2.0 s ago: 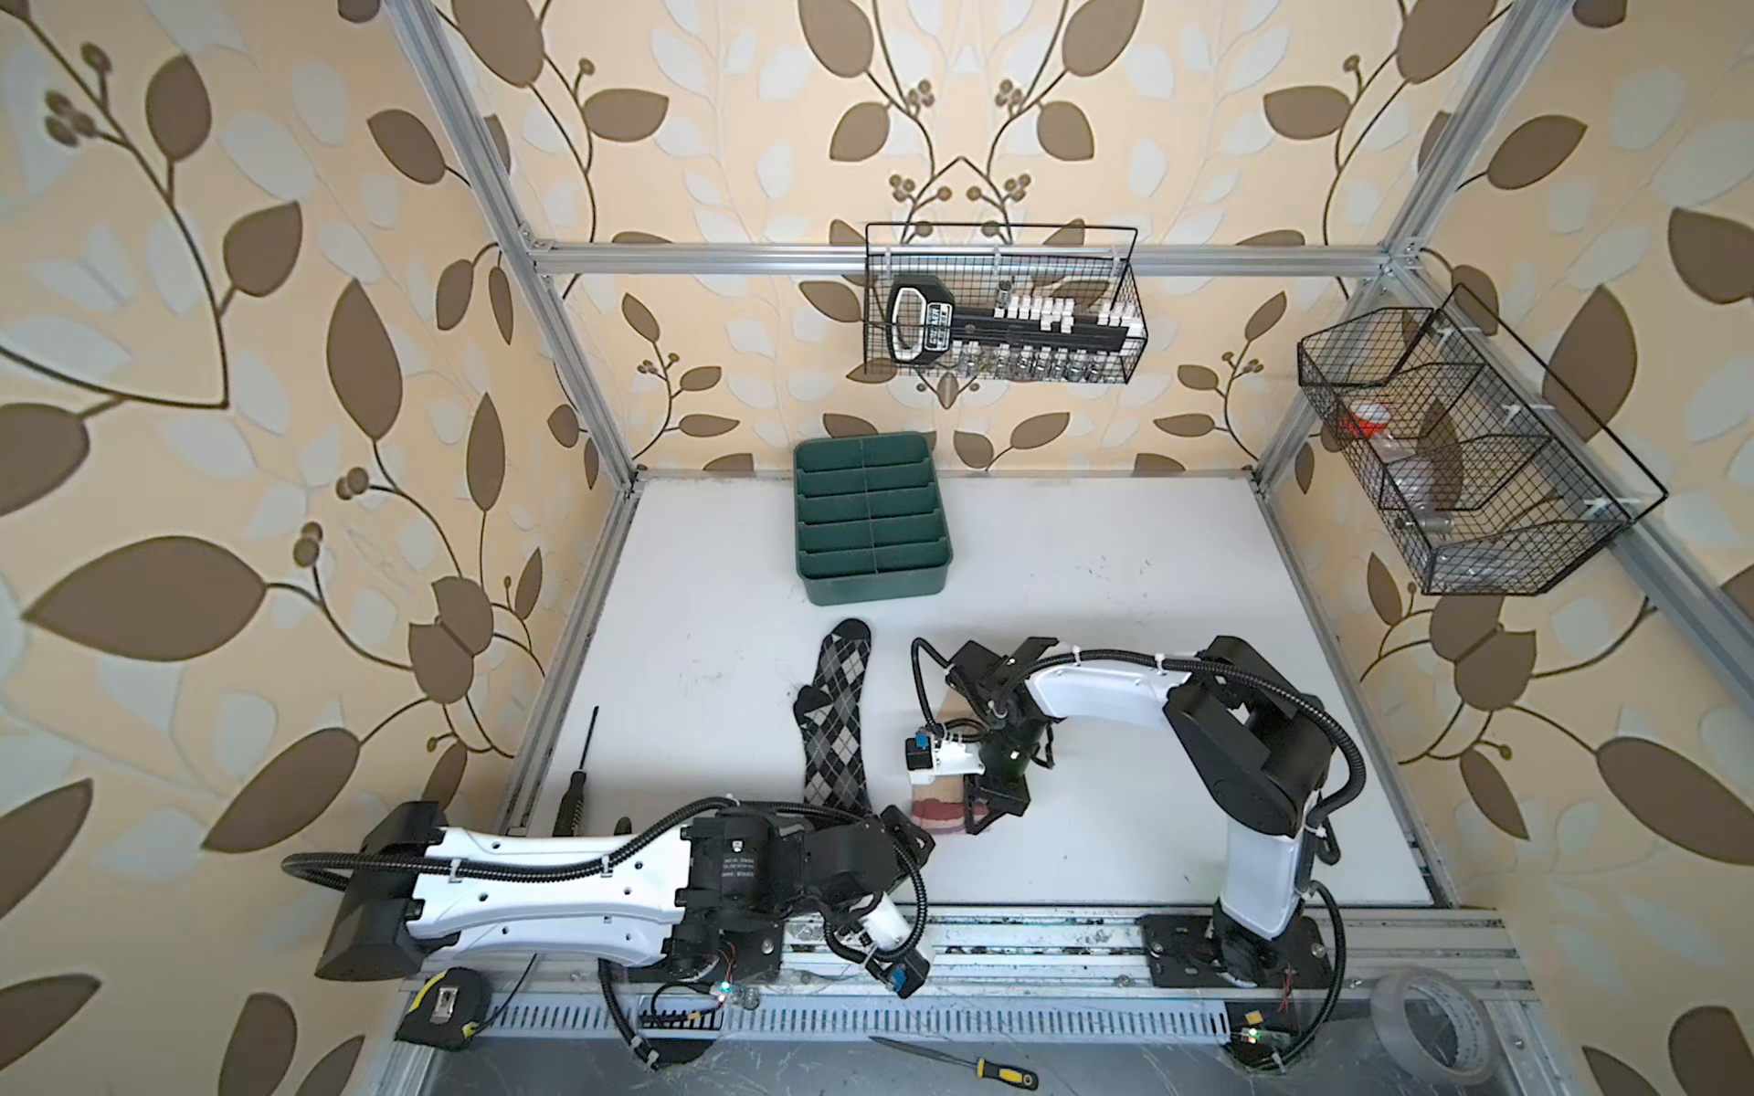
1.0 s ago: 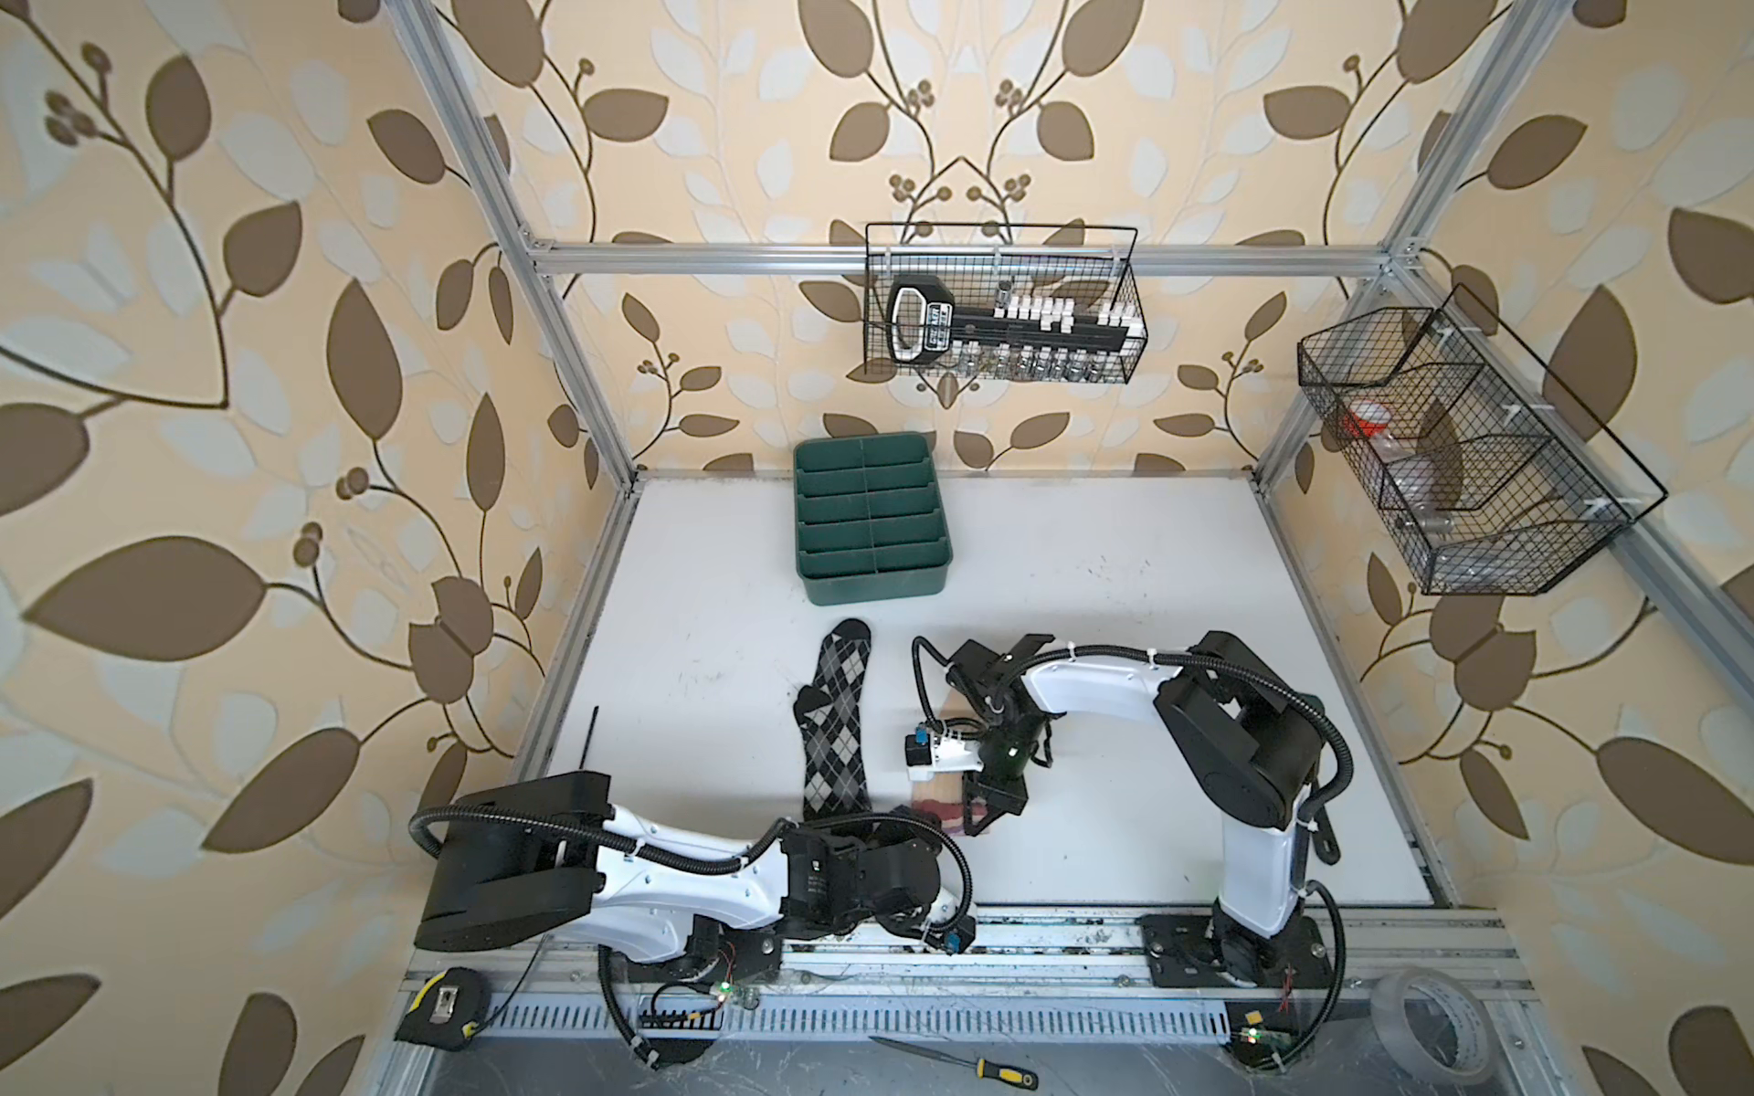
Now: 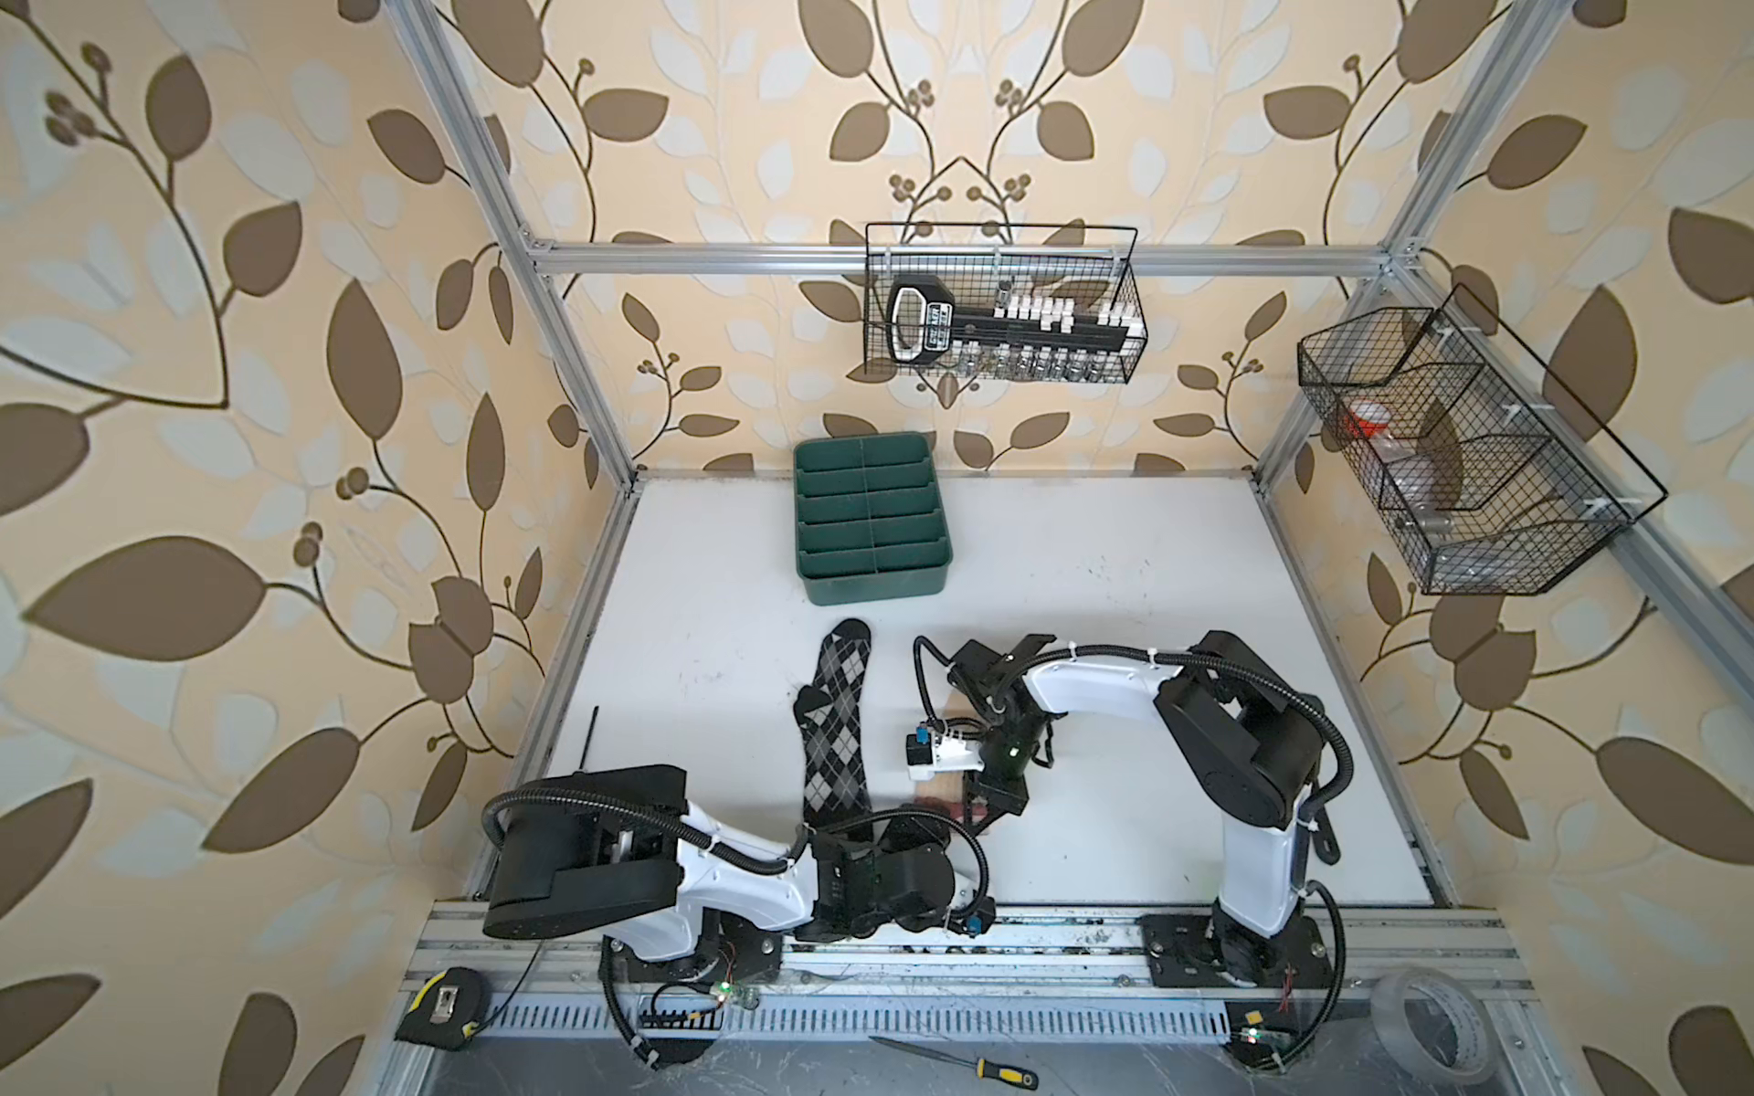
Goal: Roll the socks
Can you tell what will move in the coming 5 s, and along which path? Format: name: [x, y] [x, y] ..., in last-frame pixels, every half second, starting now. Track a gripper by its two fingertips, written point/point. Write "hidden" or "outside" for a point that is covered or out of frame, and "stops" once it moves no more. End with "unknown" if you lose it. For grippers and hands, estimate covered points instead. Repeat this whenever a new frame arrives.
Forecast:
robot's left gripper: [941, 809]/[931, 826] [936, 813]/[932, 820] [927, 808]/[924, 817] [941, 825]/[940, 837] [964, 808]/[968, 821] [972, 812]/[979, 822] [973, 816]/[981, 824] [975, 820]/[983, 827] [976, 821]/[984, 829] [948, 778]/[983, 817] [859, 617]/[911, 697]
robot's right gripper: [969, 832]/[969, 829] [975, 840]/[973, 814] [1013, 725]/[1022, 687] [1081, 678]/[1109, 642] [1071, 733]/[1083, 701] [1048, 843]/[1038, 811] [1041, 851]/[1019, 821] [1024, 830]/[1003, 798] [1006, 817]/[994, 797] [1000, 813]/[998, 809] [982, 820]/[981, 816]

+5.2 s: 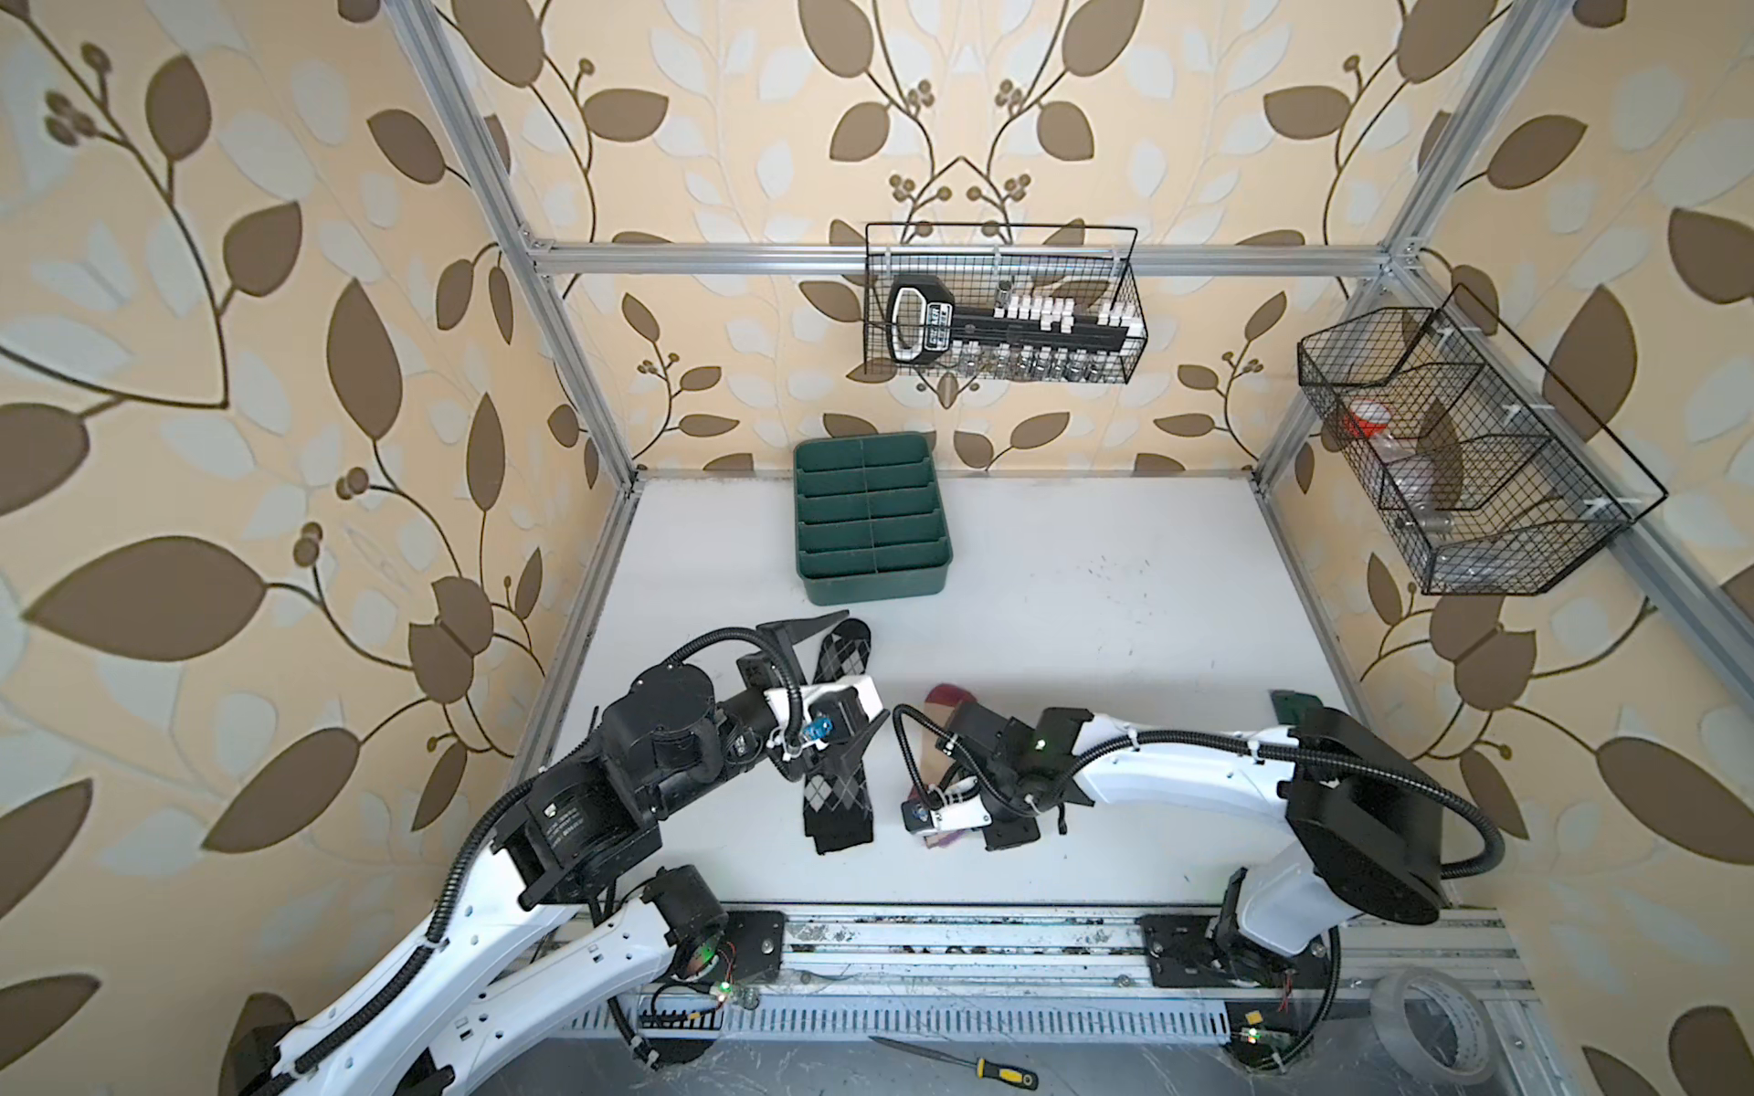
robot's left gripper: [850, 617]/[886, 709] [891, 735]/[861, 819] [924, 832]/[872, 877] [952, 812]/[922, 852] [942, 819]/[920, 853] [936, 799]/[912, 860] [937, 821]/[912, 872] [949, 818]/[934, 860] [955, 816]/[945, 852] [952, 832]/[946, 850] [945, 830]/[941, 852]
robot's right gripper: [974, 824]/[973, 819] [966, 841]/[966, 836] [960, 846]/[960, 843] [960, 843]/[960, 840] [962, 840]/[962, 837] [965, 837]/[965, 834] [966, 837]/[966, 834] [966, 838]/[966, 835] [972, 839]/[972, 836] [973, 845]/[973, 825] [1033, 696]/[1045, 660]

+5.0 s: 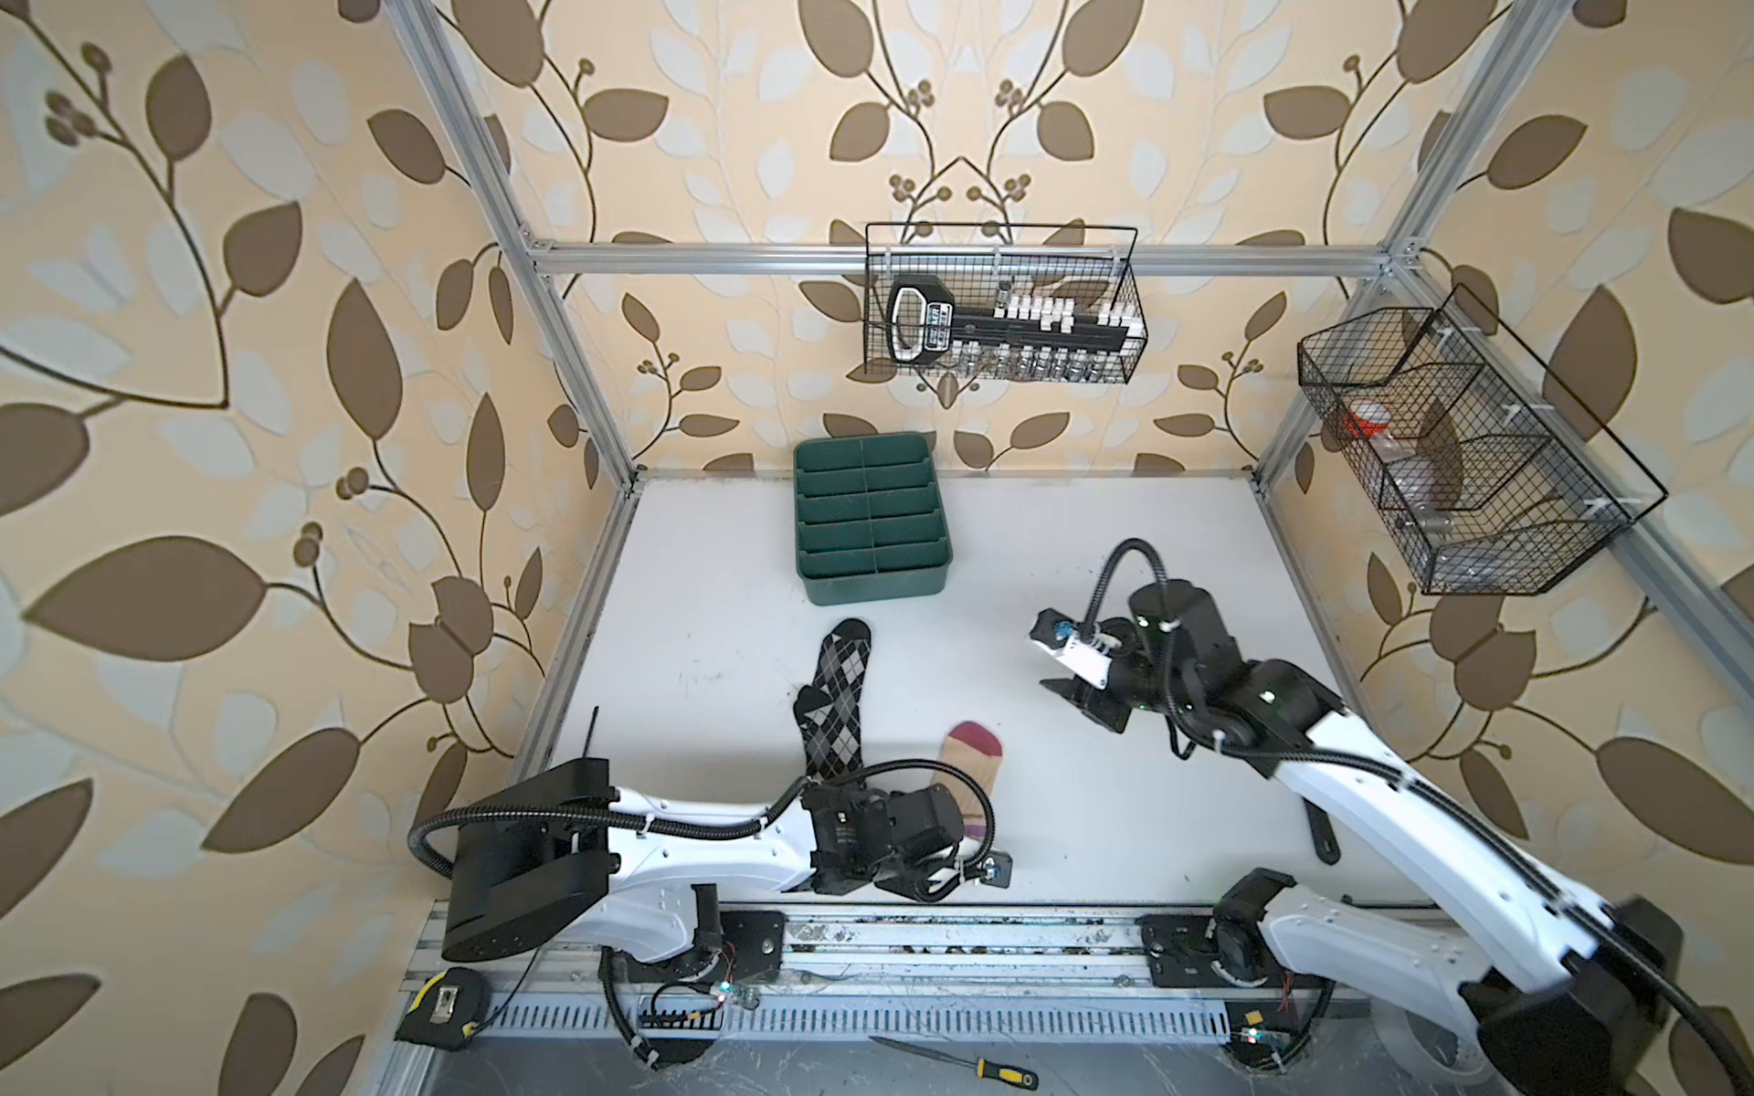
beige sock with maroon toe: [962, 784] [981, 797] [964, 795] [955, 796] [947, 797] [940, 794] [933, 788] [924, 782] [917, 780] [938, 758] [968, 745]
robot's left gripper: [946, 829]/[942, 852] [977, 842]/[981, 868] [964, 801]/[978, 818] [956, 806]/[970, 816] [949, 808]/[964, 817] [944, 808]/[961, 816] [920, 795]/[960, 817] [883, 665]/[936, 701] [820, 620]/[876, 704] [826, 683]/[846, 788] [873, 730]/[868, 828]
robot's right gripper: [1042, 684]/[1057, 649] [1098, 730]/[1111, 693] [1078, 839]/[1071, 801] [1013, 843]/[1004, 807] [981, 841]/[968, 802] [957, 819]/[949, 786] [952, 799]/[949, 786] [952, 818]/[947, 803] [948, 814]/[943, 796] [947, 801]/[947, 783] [984, 786]/[988, 772]

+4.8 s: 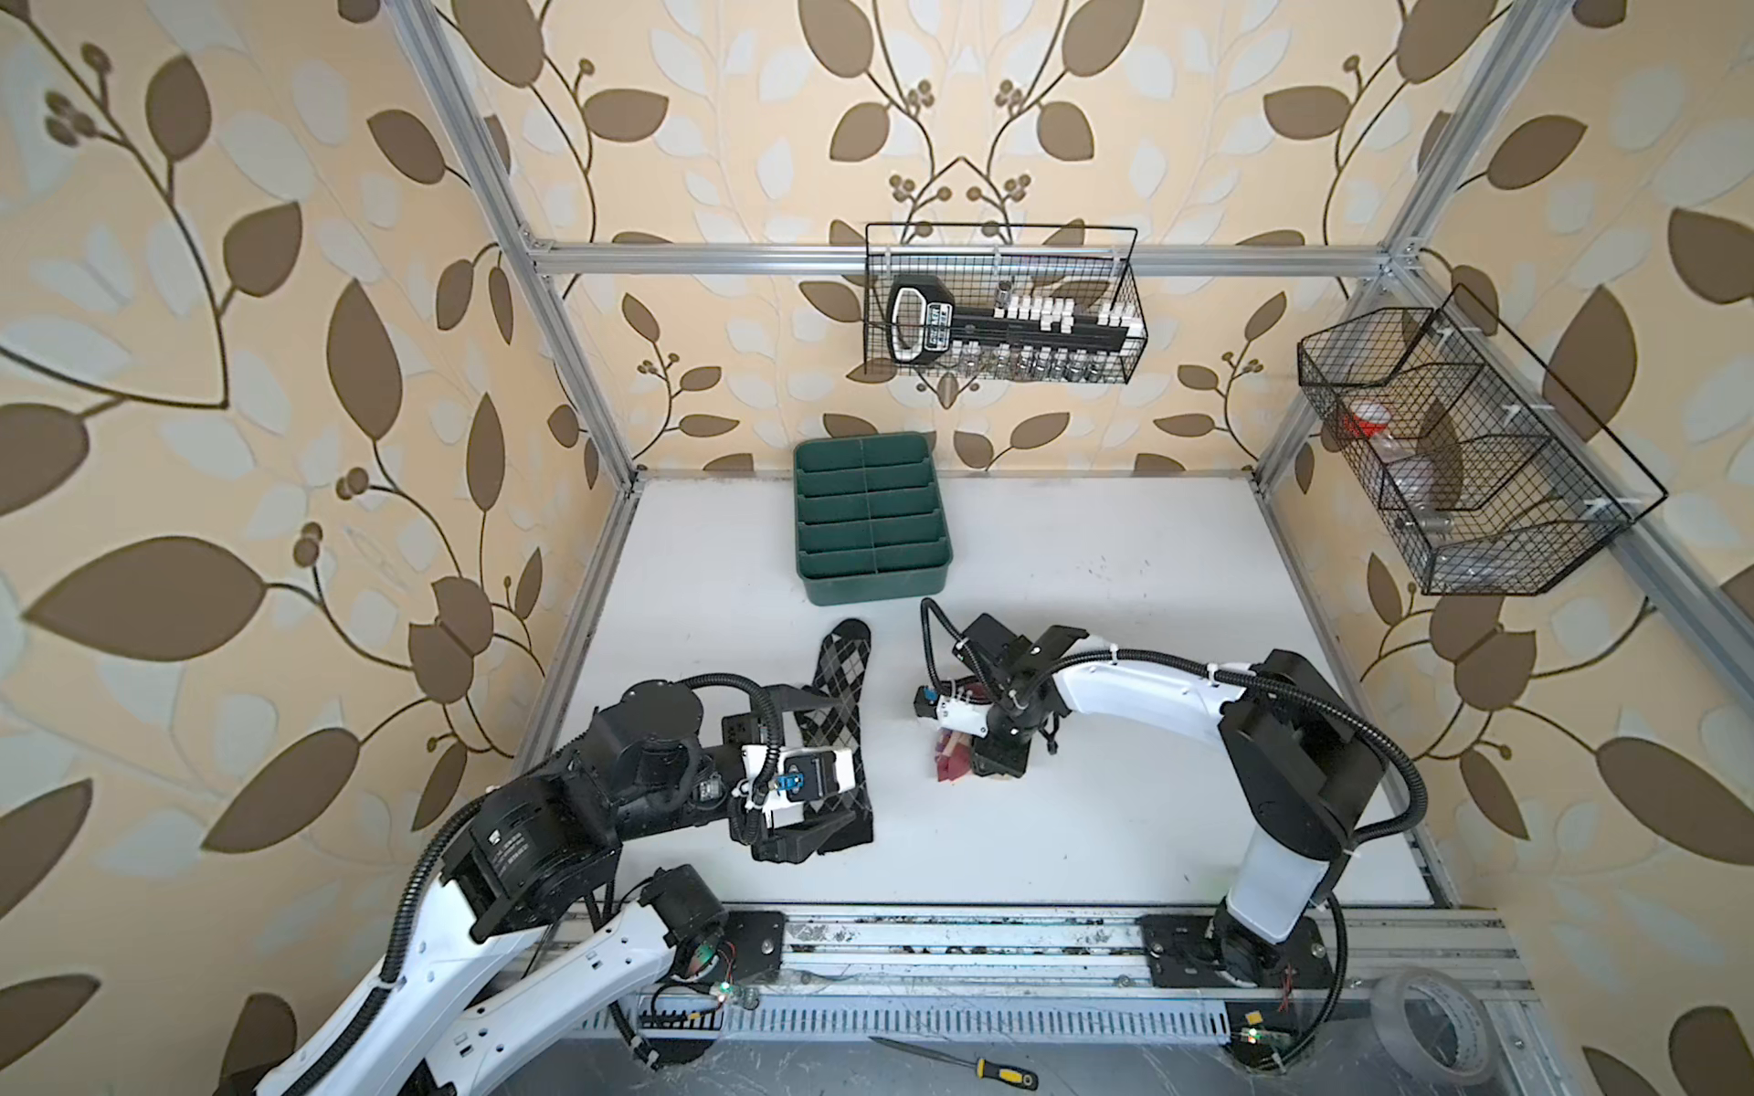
beige sock with maroon toe: [965, 734] [972, 757] [978, 780] [981, 789] [981, 790] [981, 791] [983, 792] [1000, 799] [1018, 804] [1025, 795] [1026, 792]
robot's left gripper: [841, 706]/[852, 812] [926, 771]/[892, 846] [960, 788]/[922, 845] [970, 803]/[943, 847] [969, 778]/[952, 818] [971, 775]/[960, 806] [965, 790]/[960, 806] [979, 825]/[977, 844] [992, 810]/[997, 830] [1004, 808]/[1011, 824] [1006, 809]/[1014, 823]
robot's right gripper: [978, 773]/[982, 758] [982, 798]/[985, 786] [981, 825]/[984, 816] [982, 823]/[985, 815] [982, 823]/[985, 816] [982, 824]/[984, 816] [991, 815]/[998, 773] [1059, 654]/[1108, 598] [1121, 642]/[1188, 587] [1101, 810]/[1103, 731] [1062, 865]/[1037, 799]

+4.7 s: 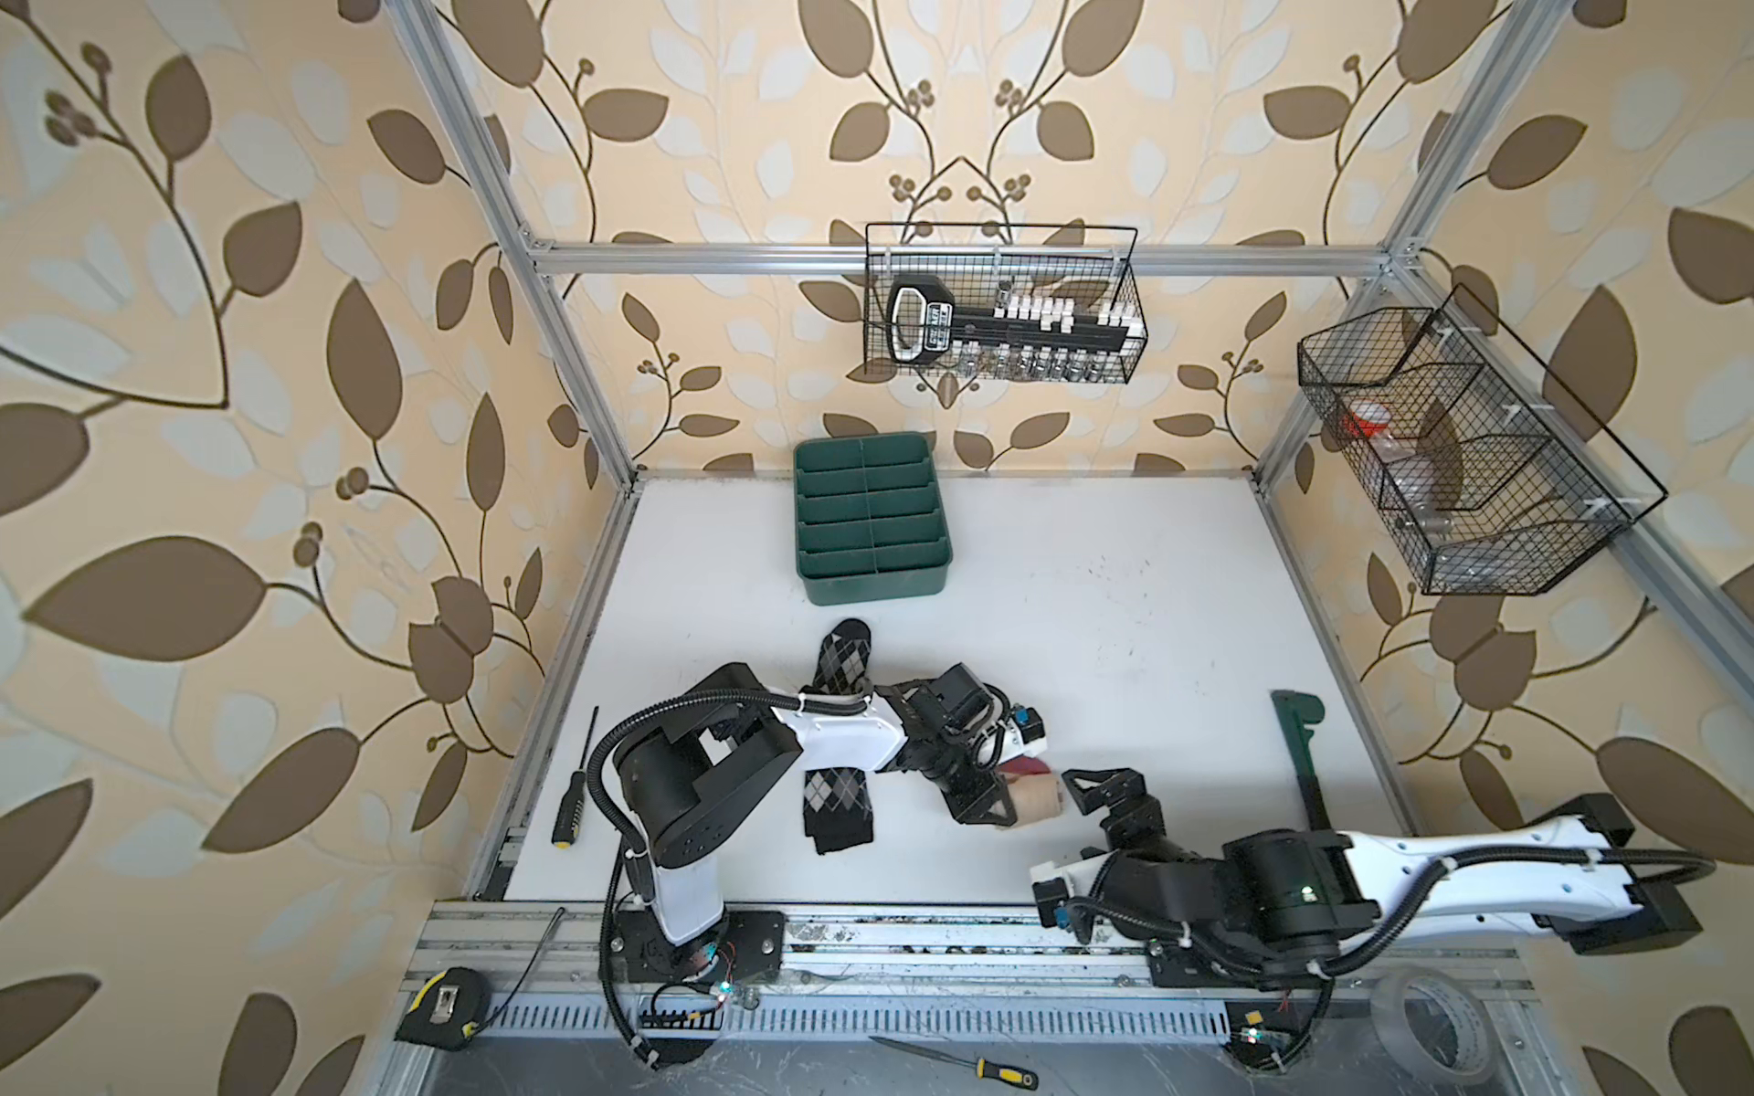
beige sock with maroon toe: [1028, 792] [1026, 792] [1025, 792] [1021, 792] [1007, 801] [997, 809] [993, 737] [989, 674] [1000, 649] stops
robot's left gripper: [1005, 809]/[1013, 823] [1006, 810]/[1015, 824] [1007, 815]/[1015, 829] [1003, 812]/[1013, 829] [955, 715]/[991, 764] [858, 586]/[913, 650] [851, 631]/[899, 707] [872, 673]/[903, 757] [907, 675]/[945, 704] [971, 676]/[1011, 689] [967, 660]/[1010, 670]
robot's right gripper: [1085, 847]/[1069, 775] [1050, 854]/[1027, 789] [1043, 816]/[1028, 758] [1034, 804]/[1025, 770] [1031, 823]/[1025, 792] [1010, 837]/[1007, 804] [1008, 783]/[1008, 754] [1003, 694]/[1002, 667] [1031, 659]/[1046, 649] [1002, 667]/[1016, 654] [983, 691]/[995, 674]

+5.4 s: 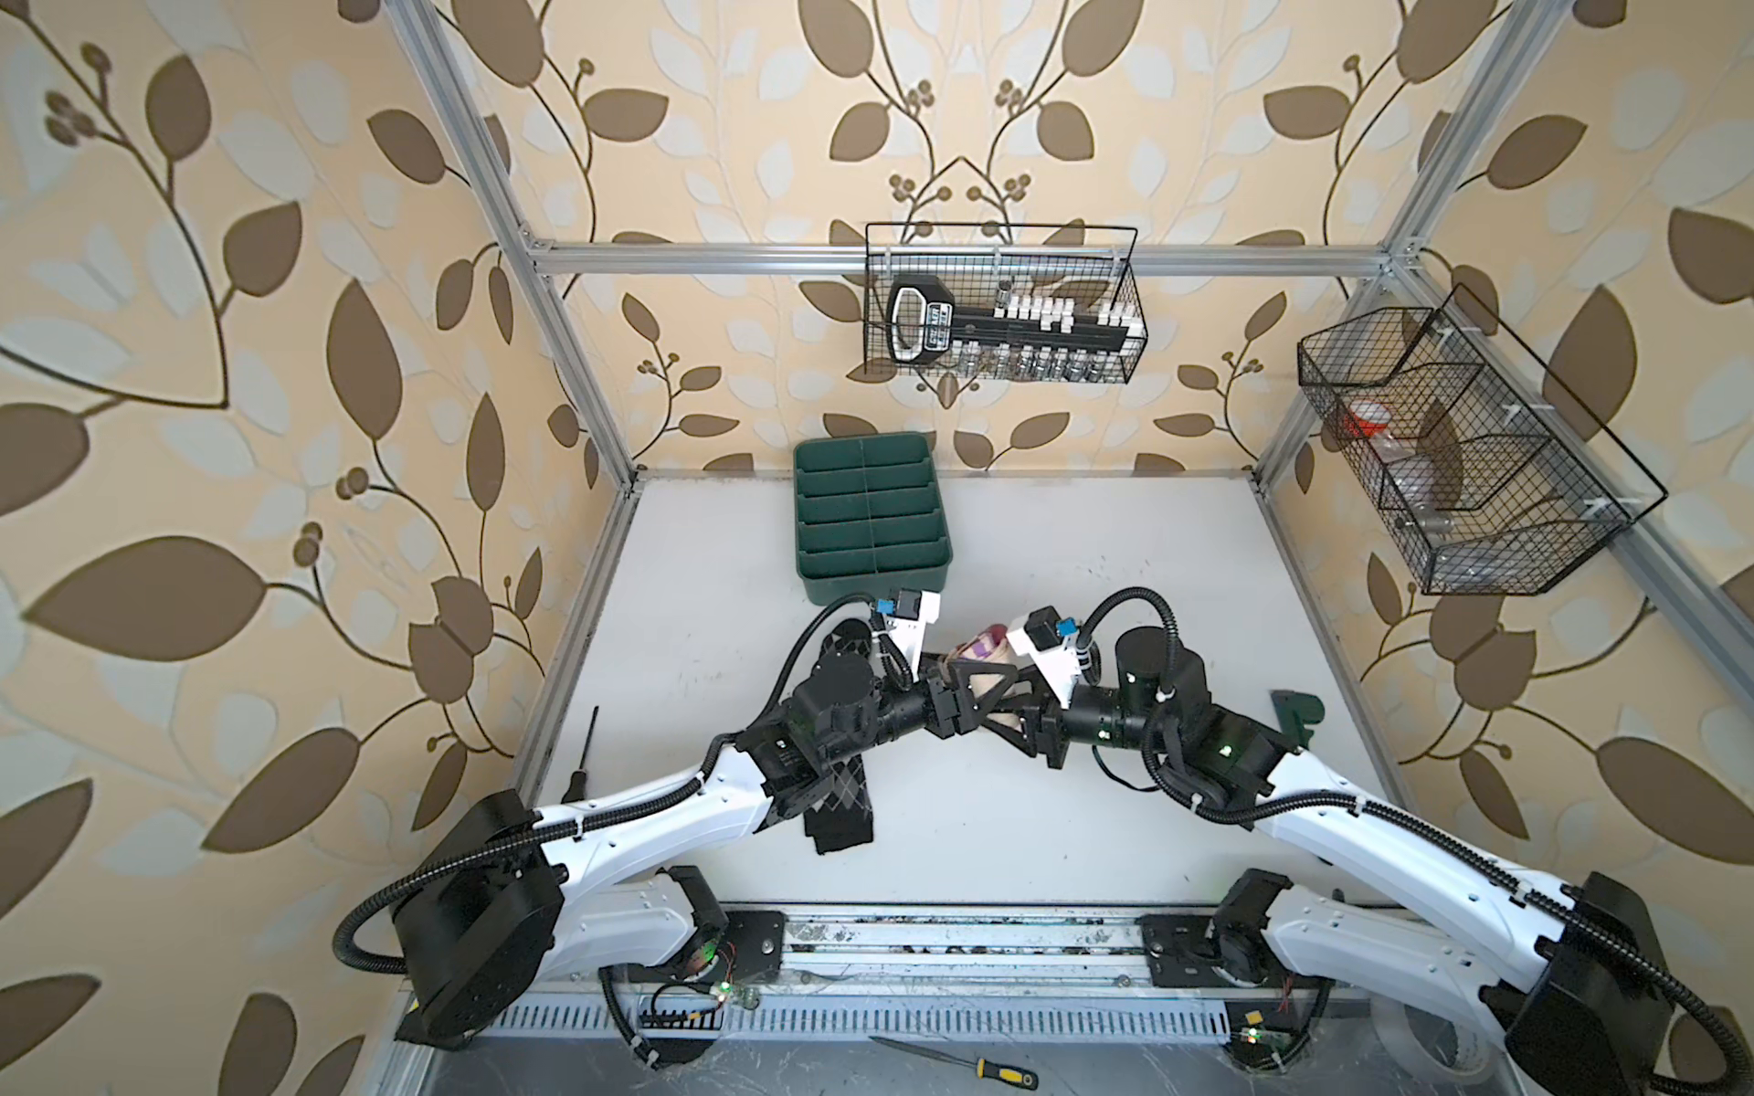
beige sock with maroon toe: [989, 660] [989, 658] [918, 578] [839, 556] [832, 556] [830, 561] [829, 569] [828, 577] [832, 580] stops
robot's left gripper: [985, 659]/[1012, 667] [993, 658]/[1005, 662] [928, 567]/[945, 582] [858, 532]/[868, 550] [857, 532]/[862, 548] [852, 547]/[854, 563] [851, 576]/[852, 591] [852, 579]/[854, 595] [856, 562]/[859, 600] [861, 551]/[866, 598] [866, 547]/[872, 603]
robot's right gripper: [969, 711]/[979, 691] [965, 716]/[980, 687] [1038, 692]/[1075, 648] [1062, 733]/[1098, 691] [1042, 756]/[1073, 716] [1034, 768]/[1061, 727] stops

